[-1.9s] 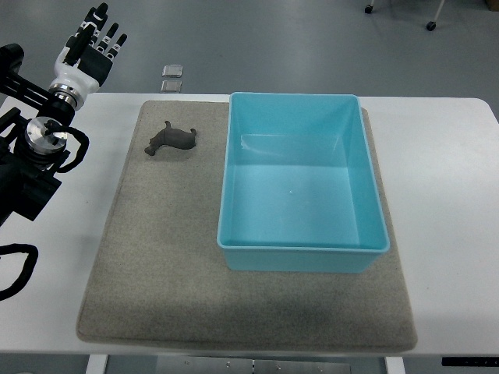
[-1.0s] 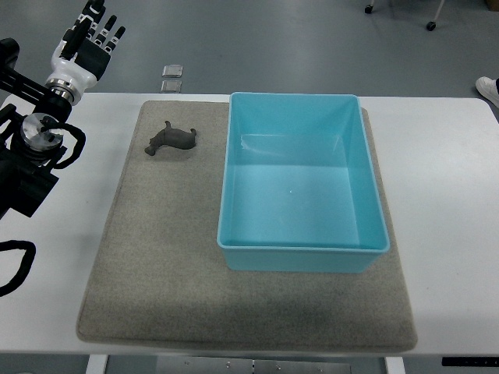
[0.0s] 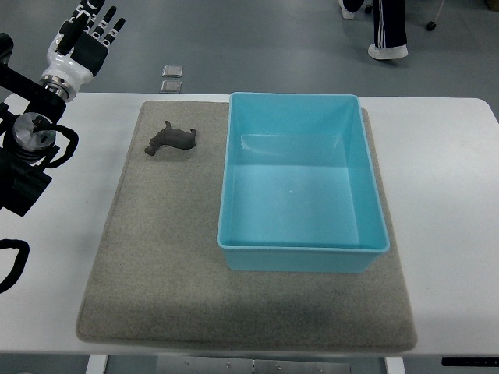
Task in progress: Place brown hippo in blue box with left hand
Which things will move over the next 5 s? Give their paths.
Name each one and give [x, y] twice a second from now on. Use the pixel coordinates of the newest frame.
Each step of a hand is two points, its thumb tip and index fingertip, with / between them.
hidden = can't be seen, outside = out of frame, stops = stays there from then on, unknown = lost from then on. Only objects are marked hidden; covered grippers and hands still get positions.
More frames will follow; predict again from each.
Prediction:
five-fingered robot hand: [84, 16]/[99, 0] [122, 42]/[129, 13] [160, 67]/[158, 27] [188, 93]/[182, 44] [175, 124]/[181, 72] [171, 138]/[180, 87] [172, 144]/[182, 98] [174, 144]/[184, 109] [173, 145]/[183, 117] [172, 146]/[181, 124] [173, 141]/[180, 122]

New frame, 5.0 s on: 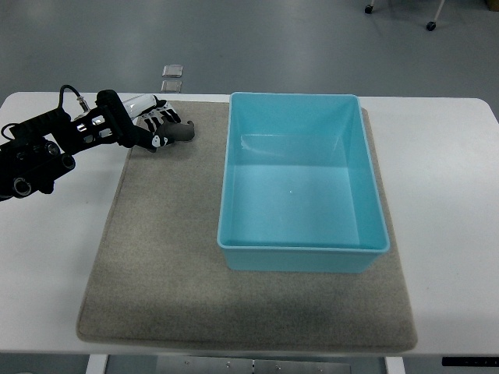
brown toy hippo: [172, 133] [190, 84] [259, 90] [317, 147] [314, 180] [311, 203] [310, 208] stops
five-fingered robot hand: [173, 141]/[180, 122] [189, 94]/[196, 72] [256, 100]/[269, 76] [310, 157]/[329, 136] [308, 188]/[326, 170] [305, 201]/[330, 173] [298, 145]/[319, 86] [246, 41]/[230, 0] [158, 5]/[128, 2] [125, 17]/[96, 9] [102, 28]/[73, 17]

